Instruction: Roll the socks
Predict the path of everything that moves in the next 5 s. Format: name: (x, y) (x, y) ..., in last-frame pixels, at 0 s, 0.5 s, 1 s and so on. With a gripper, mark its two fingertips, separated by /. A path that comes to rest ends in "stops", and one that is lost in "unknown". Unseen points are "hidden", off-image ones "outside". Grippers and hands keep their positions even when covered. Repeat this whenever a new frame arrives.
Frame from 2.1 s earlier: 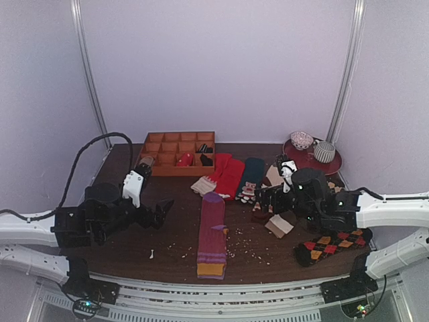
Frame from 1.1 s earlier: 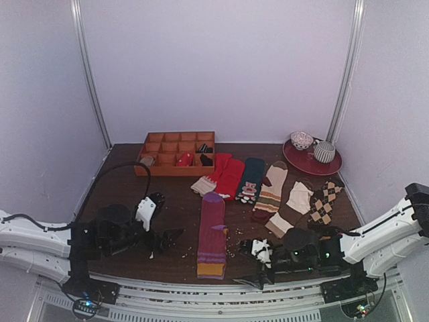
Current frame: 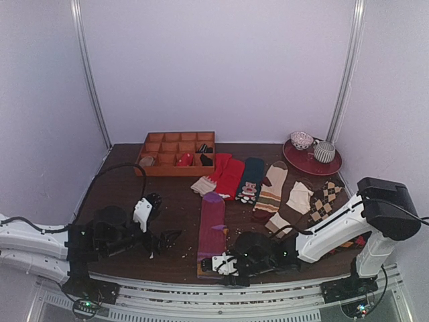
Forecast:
robot's left gripper: (161, 213)/(180, 231) (163, 217)/(180, 235) (175, 230)/(186, 249) (177, 229)/(188, 248) (176, 228)/(187, 247) (175, 229)/(186, 248) (174, 229)/(186, 248) (173, 229)/(185, 247) (178, 240)/(185, 259) (200, 255)/(203, 276) (210, 258)/(212, 278)
robot's right gripper: (214, 281)/(214, 267) (213, 269)/(214, 264) (215, 259)/(215, 259) (214, 255)/(217, 252) (220, 267)/(223, 250) (220, 268)/(220, 250) (219, 269)/(218, 255) (214, 263)/(214, 261) (214, 266)/(214, 266) stops

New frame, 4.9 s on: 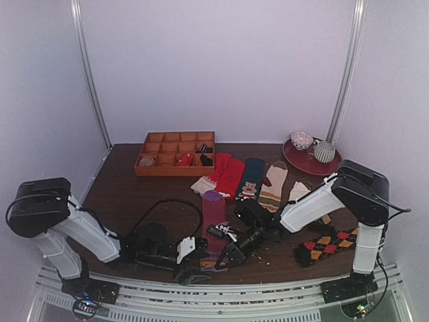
robot's left gripper: (210, 257)/(212, 277) (208, 263)/(210, 276) (209, 261)/(211, 272) (211, 268)/(211, 268) (212, 267)/(212, 267) (211, 268)/(211, 268) (211, 268)/(211, 268) (191, 250)/(197, 258) (197, 251)/(201, 265) (210, 258)/(212, 272) (211, 258)/(213, 270)
robot's right gripper: (217, 266)/(217, 266) (217, 266)/(217, 266) (217, 266)/(217, 266) (218, 267)/(218, 267) (229, 257)/(232, 251) (221, 273)/(222, 261) (220, 268)/(221, 261) (221, 262)/(222, 260) (221, 263)/(222, 262) stops

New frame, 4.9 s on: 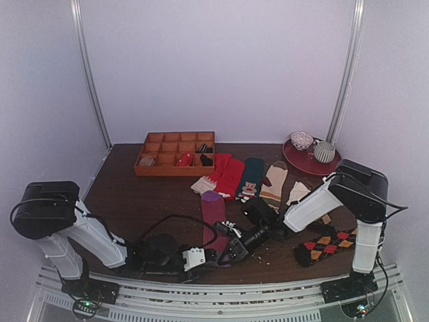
robot's left gripper: (211, 258)/(213, 270) (210, 257)/(213, 269) (214, 262)/(215, 263) (213, 267)/(213, 267) (213, 270)/(213, 270) (213, 271)/(213, 271) (214, 268)/(216, 272) (190, 242)/(197, 256) (199, 253)/(202, 268) (213, 258)/(215, 271) (214, 261)/(215, 271)
robot's right gripper: (220, 264)/(220, 264) (220, 264)/(220, 264) (221, 265)/(222, 265) (230, 248)/(233, 244) (228, 267)/(228, 256) (228, 269)/(228, 259) (226, 263)/(226, 262) (221, 262)/(221, 261) (224, 265)/(225, 265) stops

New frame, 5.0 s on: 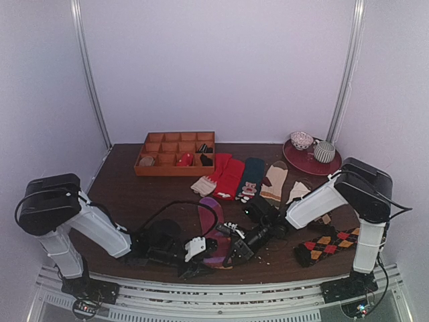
purple sock pair with orange cuff: (214, 233) (214, 234) (212, 238) (211, 240) (211, 240) (209, 239) (205, 239) (208, 243) stops
robot's left gripper: (214, 261)/(215, 271) (214, 266)/(214, 266) (210, 273)/(210, 273) (210, 275)/(210, 275) (210, 275)/(210, 275) (206, 272)/(208, 276) (188, 247)/(193, 260) (196, 257)/(200, 274) (201, 258)/(204, 286) (205, 269)/(206, 288) (206, 276)/(206, 278)
robot's right gripper: (225, 266)/(225, 266) (225, 266)/(226, 266) (232, 257)/(234, 248) (230, 276)/(229, 264) (224, 276)/(223, 263) (218, 268)/(218, 266) (212, 270)/(213, 268) (217, 276)/(217, 275) stops

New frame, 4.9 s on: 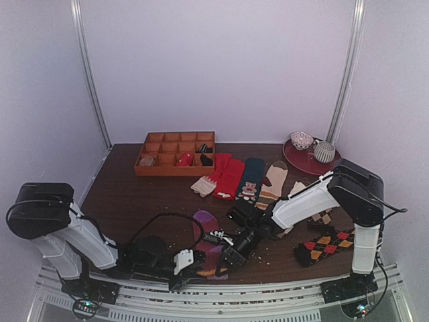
robot's left gripper: (206, 274)/(206, 279) (205, 276)/(205, 276) (203, 276)/(203, 276) (203, 276)/(203, 276) (203, 276)/(203, 277) (193, 263)/(201, 277) (181, 250)/(191, 276) (198, 260)/(203, 281) (201, 264)/(204, 280) (203, 272)/(204, 273) (204, 270)/(204, 270)
robot's right gripper: (219, 275)/(219, 274) (225, 269)/(227, 264) (225, 281)/(223, 263) (222, 278)/(220, 260) (219, 276)/(218, 267) (214, 272)/(214, 268) (213, 272)/(213, 270) (214, 273)/(215, 272) (216, 275)/(216, 273) (216, 275)/(217, 273) (235, 262)/(237, 251)

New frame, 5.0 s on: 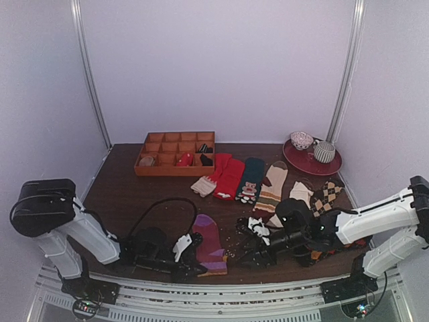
robot's left gripper: (205, 270)/(205, 270) (211, 271)/(211, 271) (211, 271)/(211, 272) (208, 269)/(210, 273) (185, 252)/(192, 273) (191, 256)/(196, 278) (200, 255)/(204, 272) (202, 264)/(204, 272) (207, 266)/(208, 267) stops
robot's right gripper: (236, 263)/(238, 249) (229, 278)/(229, 257) (226, 276)/(226, 259) (220, 271)/(221, 266) (211, 271)/(212, 268) (212, 269)/(213, 267) (213, 270)/(214, 268) (213, 270)/(214, 269) (220, 270)/(222, 264) (228, 274)/(228, 255) (222, 275)/(221, 258)

